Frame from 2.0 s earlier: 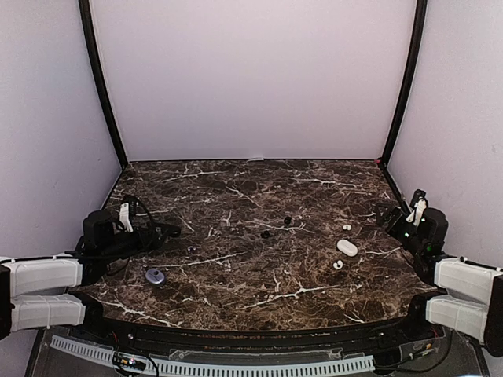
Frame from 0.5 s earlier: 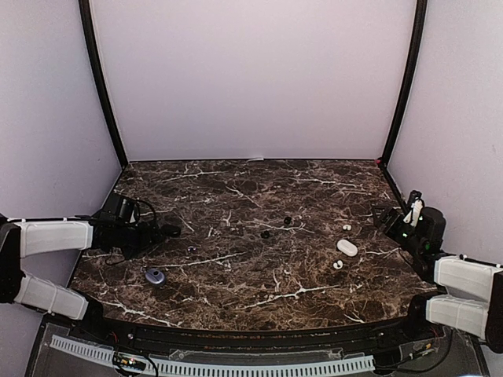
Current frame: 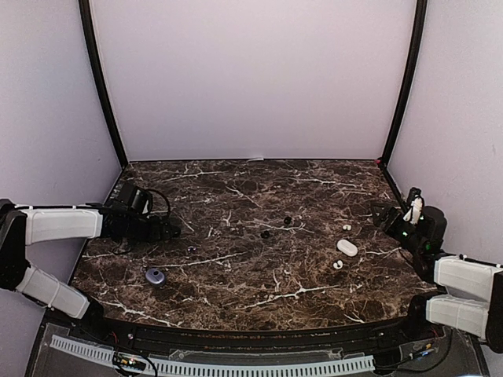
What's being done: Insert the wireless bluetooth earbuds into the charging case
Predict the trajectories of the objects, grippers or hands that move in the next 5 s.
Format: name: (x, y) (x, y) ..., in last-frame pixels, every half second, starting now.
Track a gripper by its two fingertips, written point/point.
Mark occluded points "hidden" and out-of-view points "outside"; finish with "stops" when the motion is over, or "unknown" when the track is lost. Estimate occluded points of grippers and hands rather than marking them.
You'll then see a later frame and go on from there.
black charging case: (171, 231) (171, 231) hidden (171, 231) (172, 231) (192, 235) (221, 240) (241, 252) stops
robot's left gripper: (145, 236)/(172, 232) (152, 237)/(179, 237) (157, 234)/(184, 237) (160, 230)/(185, 234) (161, 229)/(181, 233) (177, 215)/(196, 220) (214, 224)/(229, 239) (237, 234)/(248, 255) (241, 236)/(252, 260) (241, 236)/(251, 260) (239, 234)/(249, 256)
robot's right gripper: (372, 204)/(389, 216) (370, 204)/(387, 214) (368, 206)/(385, 217) (368, 206)/(385, 217) (366, 207)/(383, 217) (338, 202)/(354, 204) (289, 208)/(301, 208) (255, 234)/(264, 235) (243, 245)/(251, 246) (243, 248)/(250, 249) (269, 220)/(276, 216)

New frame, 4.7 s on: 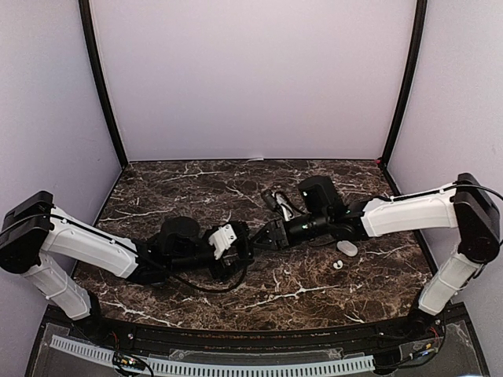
black charging case: (246, 251) (241, 252) (240, 254) (247, 258) (248, 261) (248, 264) (246, 262) (241, 259) (232, 256) (232, 257) (236, 260)
robot's left gripper: (241, 237)/(252, 260) (237, 236)/(244, 255) (242, 246)/(241, 264) (250, 255)/(247, 270) (252, 260)/(248, 274) (251, 262)/(246, 277) (252, 261)/(247, 276) (241, 255)/(239, 272) (233, 250)/(233, 267) (235, 253)/(233, 269) (243, 255)/(238, 270)
robot's right gripper: (250, 243)/(258, 242) (286, 220)/(292, 206) (287, 227)/(293, 209) (270, 235)/(276, 219) (260, 245)/(265, 227) (269, 277)/(259, 254) (264, 278)/(253, 256) (265, 277)/(255, 244) (261, 269)/(258, 234) (273, 277)/(265, 234) (257, 273)/(246, 242)

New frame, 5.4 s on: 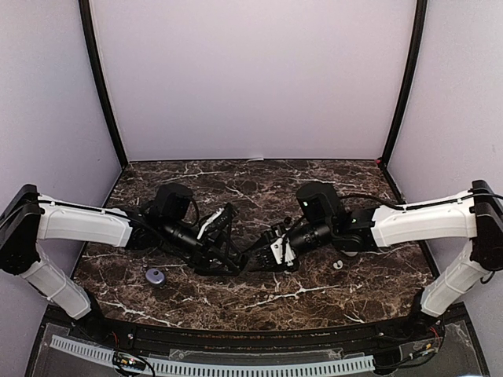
black charging case: (240, 262) (240, 262) (239, 262) (249, 263) (267, 257) (269, 253) (270, 250) (267, 248) (249, 246) (245, 247) (241, 248)
robot's left gripper: (243, 259)/(238, 273) (243, 259)/(237, 273) (242, 259)/(236, 275) (211, 216)/(216, 232) (161, 165)/(173, 164) (154, 154)/(164, 142) (164, 172)/(180, 169) (196, 211)/(208, 229) (226, 234)/(229, 266) (231, 237)/(233, 260) (233, 242)/(234, 256)
robot's right gripper: (250, 271)/(243, 255) (243, 273)/(235, 257) (238, 273)/(233, 262) (254, 268)/(252, 259) (272, 261)/(270, 254) (274, 257)/(272, 250) (276, 253)/(275, 245) (272, 253)/(270, 245) (254, 253)/(253, 245) (244, 257)/(244, 249) (241, 257)/(241, 249)

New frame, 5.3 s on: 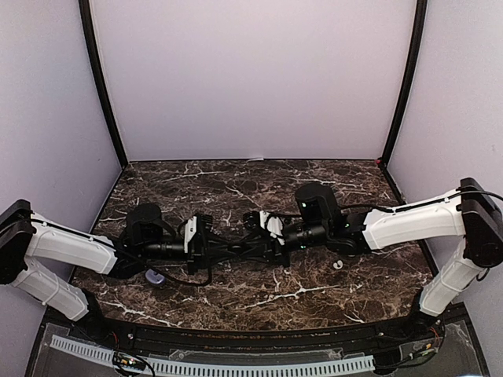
black charging case: (238, 249) (238, 250) (241, 253) (236, 254) (226, 253) (216, 252) (212, 254) (212, 255) (211, 254) (213, 256) (214, 258)
robot's left gripper: (234, 246)/(234, 254) (234, 249)/(234, 257) (234, 253)/(233, 261) (225, 251)/(225, 259) (207, 243)/(207, 250) (202, 245)/(202, 253) (201, 255)/(202, 263) (202, 255)/(203, 263) (201, 253)/(202, 261) (203, 255)/(204, 263) (204, 258)/(204, 265)
robot's right gripper: (241, 258)/(240, 245) (243, 257)/(244, 238) (253, 248)/(255, 230) (264, 247)/(267, 226) (275, 226)/(287, 211) (282, 224)/(305, 203) (297, 210)/(316, 202) (301, 213)/(320, 208) (295, 210)/(314, 207) (299, 212)/(319, 209) (301, 214)/(320, 211)

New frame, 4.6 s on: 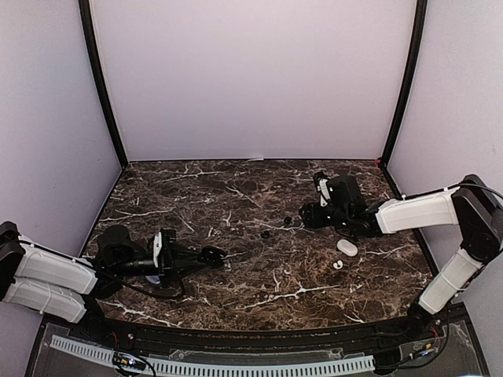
black earbud: (288, 220) (288, 220) (288, 220) (288, 220) (288, 220) (287, 220) (288, 216) (290, 228) (292, 240) (294, 254) (295, 271)
robot's right gripper: (300, 211)/(320, 208) (301, 215)/(320, 212) (303, 212)/(317, 210) (290, 215)/(302, 212) (286, 218)/(295, 215) (284, 219)/(287, 219) (286, 213)/(290, 212) (289, 210)/(292, 209) (297, 229)/(300, 228) (291, 254)/(294, 252) (293, 269)/(298, 267)

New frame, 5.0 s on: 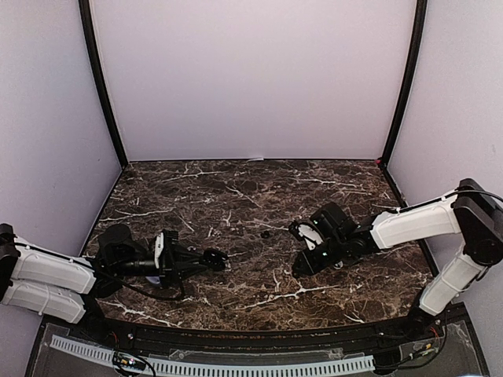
robot's right gripper: (293, 269)/(298, 267) (296, 268)/(305, 264) (298, 267)/(307, 263) (301, 267)/(310, 262) (296, 263)/(305, 258) (294, 265)/(303, 260) (297, 269)/(307, 264) (307, 274)/(317, 269) (302, 265)/(313, 260) (282, 263)/(292, 262) (287, 270)/(294, 270)

